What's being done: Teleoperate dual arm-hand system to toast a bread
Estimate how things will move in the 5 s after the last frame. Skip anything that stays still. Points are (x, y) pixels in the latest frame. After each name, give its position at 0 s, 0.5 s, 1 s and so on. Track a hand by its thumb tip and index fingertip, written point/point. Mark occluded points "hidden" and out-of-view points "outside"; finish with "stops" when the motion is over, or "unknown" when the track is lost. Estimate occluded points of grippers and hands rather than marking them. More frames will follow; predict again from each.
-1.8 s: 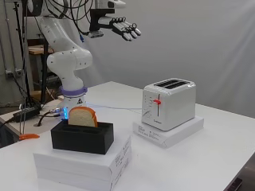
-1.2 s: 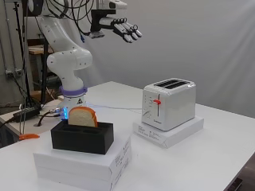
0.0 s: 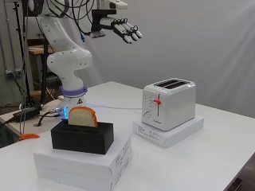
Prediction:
five-fingered robot hand: (135, 34)/(141, 37) (135, 35)/(141, 38) (135, 35)/(141, 39) (135, 35)/(140, 39) (131, 40)/(130, 44) (127, 45)/(120, 48) (118, 50)/(108, 54) (104, 58)/(88, 64) (97, 64)/(77, 74) (90, 70)/(67, 83) (84, 73)/(60, 86)

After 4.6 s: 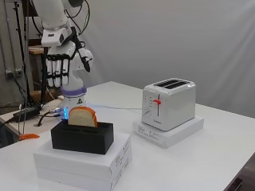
five-fingered robot hand: (88, 72)/(65, 85) (83, 73)/(58, 87) (77, 75)/(52, 88) (71, 76)/(45, 90) (62, 87)/(35, 105) (65, 94)/(38, 117) (83, 93)/(60, 116) (94, 89)/(75, 110) (101, 85)/(86, 107) (98, 87)/(84, 108) (93, 90)/(79, 111)

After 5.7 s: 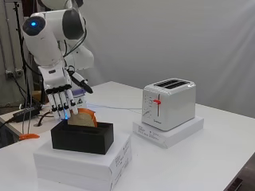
slice of bread: (82, 124) (83, 122) (83, 122) (84, 122) (84, 122) (84, 122) (84, 122) (84, 122) (85, 121) (85, 121) (86, 119)
five-fingered robot hand: (92, 93)/(76, 114) (87, 91)/(71, 113) (80, 88)/(61, 109) (88, 92)/(73, 112) (93, 95)/(80, 115) (93, 95)/(76, 119) (90, 96)/(76, 119) (90, 94)/(79, 115) (92, 92)/(80, 114) (93, 96)/(82, 117) (90, 105)/(85, 117)

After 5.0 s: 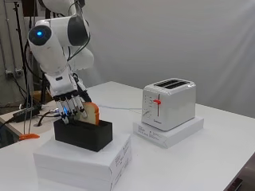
slice of bread: (86, 119) (88, 115) (89, 104) (95, 86) (106, 74) (124, 70) (142, 70) (156, 67) (166, 65) (173, 67) (175, 70)
black slotted bread holder: (83, 133) (84, 127) (82, 128) stops
five-fingered robot hand: (90, 105)/(85, 117) (85, 101)/(82, 110) (85, 92)/(82, 101) (90, 73)/(88, 81) (101, 63)/(101, 69) (117, 59)/(121, 63) (133, 60)/(143, 62) (146, 57)/(159, 59) (158, 55)/(170, 57) (165, 57)/(177, 60) (168, 61)/(179, 63)

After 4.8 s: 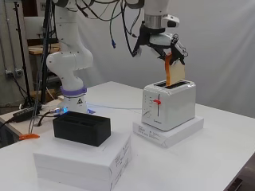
slice of bread: (175, 69) (174, 72) (172, 70) (170, 68) (171, 69) (173, 72) (173, 76) (174, 79) (175, 85) stops
five-fingered robot hand: (168, 60)/(179, 62) (168, 63)/(179, 65) (166, 61)/(177, 63) (164, 59)/(176, 61) (166, 60)/(177, 62) (167, 63)/(179, 65) (167, 67)/(178, 70) (167, 71)/(179, 74) (175, 71)/(188, 73) (173, 70)/(183, 74) (169, 69)/(175, 77)

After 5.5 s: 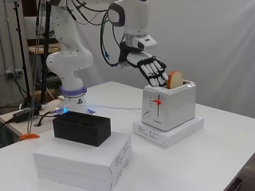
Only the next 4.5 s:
slice of bread: (175, 86) (175, 86) (175, 86) (175, 86) (175, 86) (175, 86) (175, 87) (175, 91) (175, 94) (175, 96)
red toaster lever: (157, 102) (157, 102) (157, 102) (157, 102) (157, 102) (157, 102) (157, 104) (157, 109) (156, 112) (156, 113)
five-fingered robot hand: (165, 68)/(167, 79) (162, 73)/(160, 86) (160, 81)/(156, 95) (159, 87)/(156, 101) (159, 92)/(157, 107) (159, 97)/(158, 113) (160, 100)/(159, 117) (160, 106)/(157, 124) (158, 108)/(156, 127) (157, 108)/(155, 125)

